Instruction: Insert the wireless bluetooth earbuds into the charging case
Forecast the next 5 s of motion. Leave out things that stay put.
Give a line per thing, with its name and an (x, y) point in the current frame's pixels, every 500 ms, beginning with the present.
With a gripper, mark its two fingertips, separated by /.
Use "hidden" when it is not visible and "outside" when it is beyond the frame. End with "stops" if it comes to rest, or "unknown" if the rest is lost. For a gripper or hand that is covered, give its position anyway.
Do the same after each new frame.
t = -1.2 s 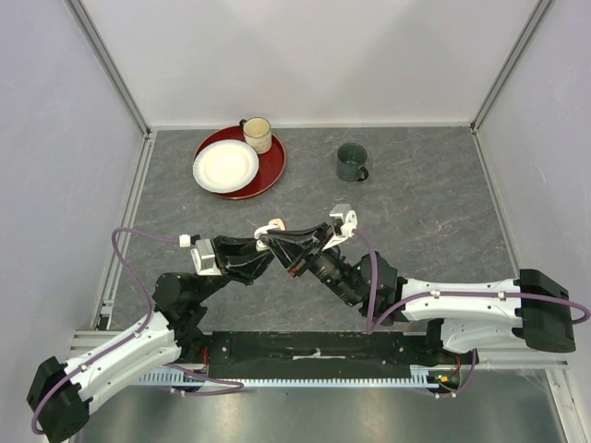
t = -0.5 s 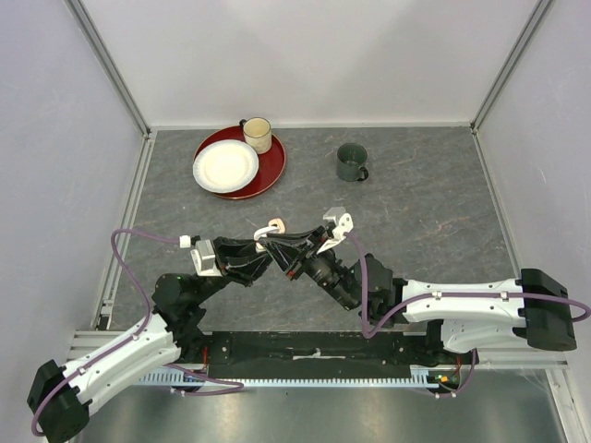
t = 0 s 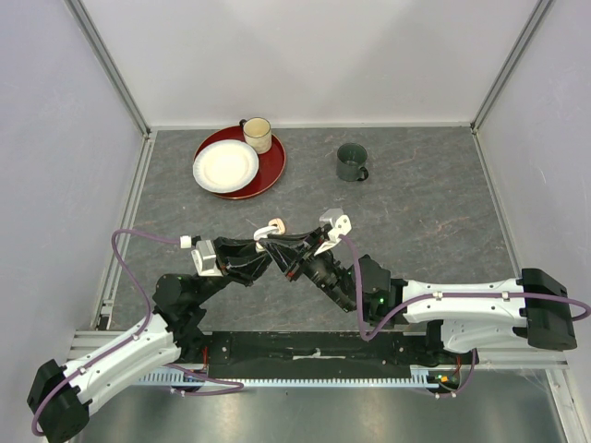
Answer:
robot's left gripper: (277, 238)/(281, 245) (279, 239)/(282, 245) (279, 239)/(283, 245) (279, 238)/(283, 245) (277, 236)/(281, 243) (273, 234)/(277, 241) (275, 237)/(278, 244) (281, 245)/(284, 253) (286, 247)/(288, 254) (288, 246)/(291, 254) (287, 242)/(290, 249)
robot's right gripper: (264, 237)/(265, 236) (266, 237)/(268, 236) (266, 237)/(268, 235) (266, 237)/(269, 235) (263, 241)/(272, 235) (274, 223)/(301, 209) (291, 180)/(322, 171) (281, 203)/(305, 195) (276, 211)/(299, 204) (270, 229)/(295, 219) (285, 222)/(314, 215)

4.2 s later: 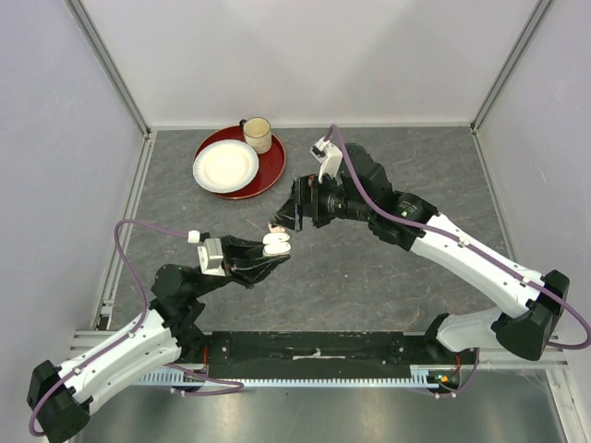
white charging case: (276, 244) (274, 236) (271, 228) (292, 222) (310, 223) (320, 230) (327, 240) stops
robot's left gripper: (287, 246)/(290, 254) (288, 246)/(291, 254) (283, 231)/(286, 237) (298, 224)/(303, 226) (315, 229)/(318, 229) (326, 236)/(329, 233) (335, 248)/(338, 245) (336, 248)/(339, 244) (334, 249)/(339, 244) (325, 250)/(334, 244) (284, 220)/(306, 216)
robot's right gripper: (272, 219)/(296, 212) (273, 230)/(299, 220) (317, 204)/(349, 204) (328, 204)/(360, 207) (341, 204)/(372, 209) (340, 209)/(371, 214) (340, 210)/(371, 214) (342, 214)/(372, 218) (343, 218)/(373, 222) (344, 219)/(374, 223) (356, 210)/(387, 216)

